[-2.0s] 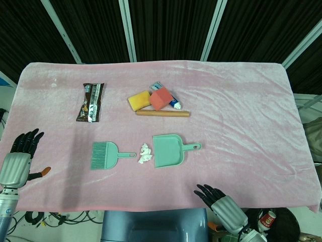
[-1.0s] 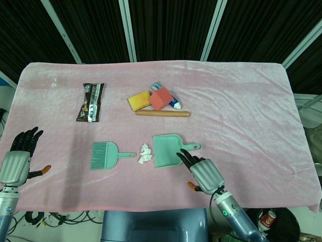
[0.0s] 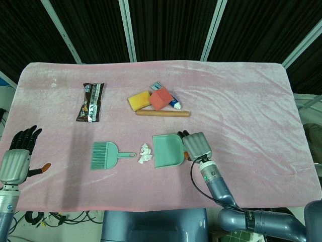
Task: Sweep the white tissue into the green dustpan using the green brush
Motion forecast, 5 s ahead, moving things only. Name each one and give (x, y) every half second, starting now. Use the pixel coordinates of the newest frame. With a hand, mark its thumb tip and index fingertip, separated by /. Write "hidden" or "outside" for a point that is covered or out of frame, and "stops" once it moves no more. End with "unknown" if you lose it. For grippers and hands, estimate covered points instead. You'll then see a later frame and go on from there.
green dustpan: (173, 150) (173, 150) (173, 150) (173, 150) (174, 148) (174, 150) (176, 151) (177, 151) (179, 149) (181, 148) (182, 148)
left robot hand: (50, 164)/(41, 129) (50, 164)/(41, 129) (50, 164)/(42, 129) (50, 163)/(41, 129) (52, 162)/(44, 128) (65, 155)/(63, 126) (94, 153)/(96, 137) (115, 157)/(117, 144) (121, 158)/(123, 147) (124, 159)/(125, 150) (127, 158)/(128, 150)
right robot hand: (185, 153)/(178, 133) (189, 154)/(184, 136) (192, 153)/(188, 140) (193, 153)/(190, 142) (194, 153)/(192, 144) (195, 152)/(193, 143) (196, 153)/(194, 144) (197, 152)/(195, 144) (199, 151)/(197, 143) (201, 150)/(199, 142) (201, 150)/(199, 142)

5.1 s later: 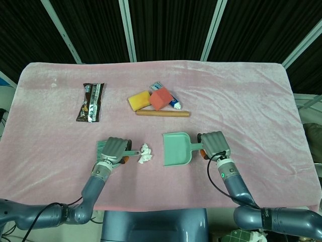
green brush: (114, 154) (128, 153) (140, 152) (148, 153) (160, 153) (179, 152) (174, 146) (162, 146) (162, 150) (170, 152) (183, 151)
crumpled white tissue: (145, 154) (145, 154) hidden hidden hidden hidden (165, 156) (163, 158) (163, 158) (168, 158) (177, 158)
left robot hand: (128, 157)/(129, 150) (140, 156)/(142, 148) (154, 154)/(155, 147) (161, 155)/(162, 148) (173, 156)/(175, 148) (191, 155)/(193, 147) (186, 149)/(187, 142) (174, 148)/(175, 140) (174, 152)/(175, 145) (182, 154)/(183, 147) (195, 154)/(196, 147)
right robot hand: (201, 150)/(199, 142) (200, 151)/(198, 143) (202, 154)/(198, 146) (201, 154)/(199, 145) (202, 153)/(200, 145) (203, 154)/(201, 145) (204, 153)/(202, 145) (204, 155)/(202, 146) (205, 156)/(203, 147) stops

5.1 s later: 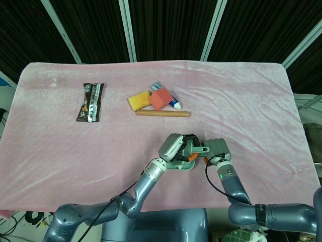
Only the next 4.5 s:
green brush: (185, 151) (182, 145) (178, 136) (161, 126) (144, 122) (119, 133) (96, 147) (93, 155) (95, 157) (96, 157)
left robot hand: (197, 154)/(198, 147) (194, 147)/(195, 140) (190, 138)/(190, 131) (174, 128)/(174, 121) (157, 125)/(157, 117) (132, 136)/(133, 128) (110, 150)/(111, 143) (104, 157)/(106, 149) (105, 158)/(109, 139) (77, 161)/(78, 129)
right robot hand: (205, 158)/(203, 149) (206, 157)/(204, 148) (207, 157)/(205, 148) (207, 159)/(205, 150) (208, 161)/(203, 144) (210, 163)/(204, 137) (211, 162)/(205, 136) (212, 163)/(206, 136) (214, 163)/(208, 136) (230, 164)/(227, 133)

